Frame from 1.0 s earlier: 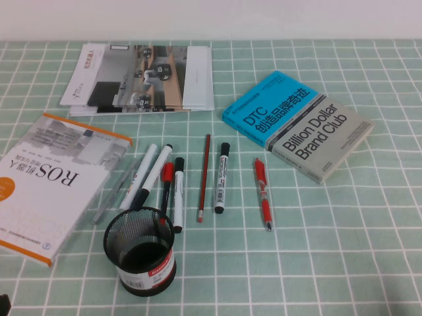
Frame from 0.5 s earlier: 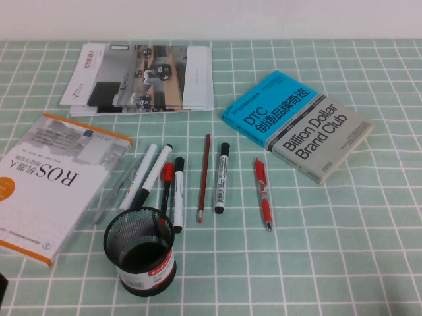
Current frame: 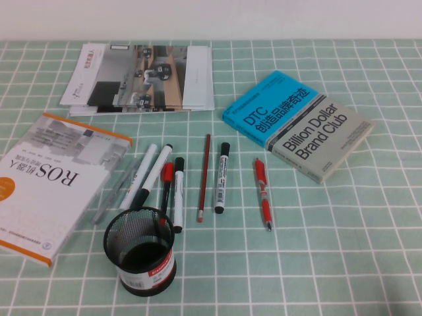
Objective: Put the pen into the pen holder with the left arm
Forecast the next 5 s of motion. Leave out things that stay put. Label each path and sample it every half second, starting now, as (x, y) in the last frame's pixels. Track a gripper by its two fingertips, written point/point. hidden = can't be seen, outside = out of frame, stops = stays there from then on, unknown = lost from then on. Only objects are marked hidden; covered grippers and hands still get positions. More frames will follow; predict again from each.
grey translucent pen: (116, 190) (116, 190) (116, 190) (116, 190) (116, 190) (116, 190) (116, 190) (112, 186) (90, 164) (69, 143) (63, 153)
black robot gripper: outside outside (32, 165)/(20, 155) (89, 140)/(74, 134) (110, 153)/(94, 149) (121, 176)/(107, 172) (125, 186)/(114, 182) (119, 183)/(114, 179) (98, 164)/(91, 158) (77, 145)/(69, 138) (71, 155)/(61, 146)

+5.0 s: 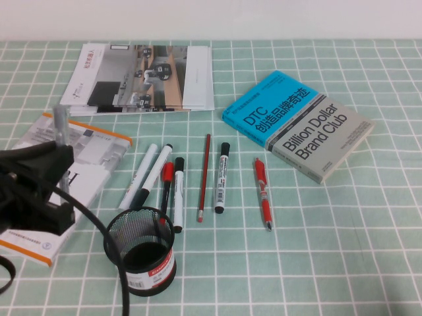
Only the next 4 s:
grey translucent pen: (63, 153) (41, 151) (88, 165) (139, 186) (148, 211) (155, 225) (132, 243) (123, 250) (123, 250)
black robot gripper: (71, 155)/(61, 146) (49, 149)/(37, 141) (94, 160)/(80, 152) (145, 179)/(135, 171) (153, 201)/(143, 193) (145, 204)/(132, 192) (86, 203)/(73, 193) (38, 224)/(26, 216) outside

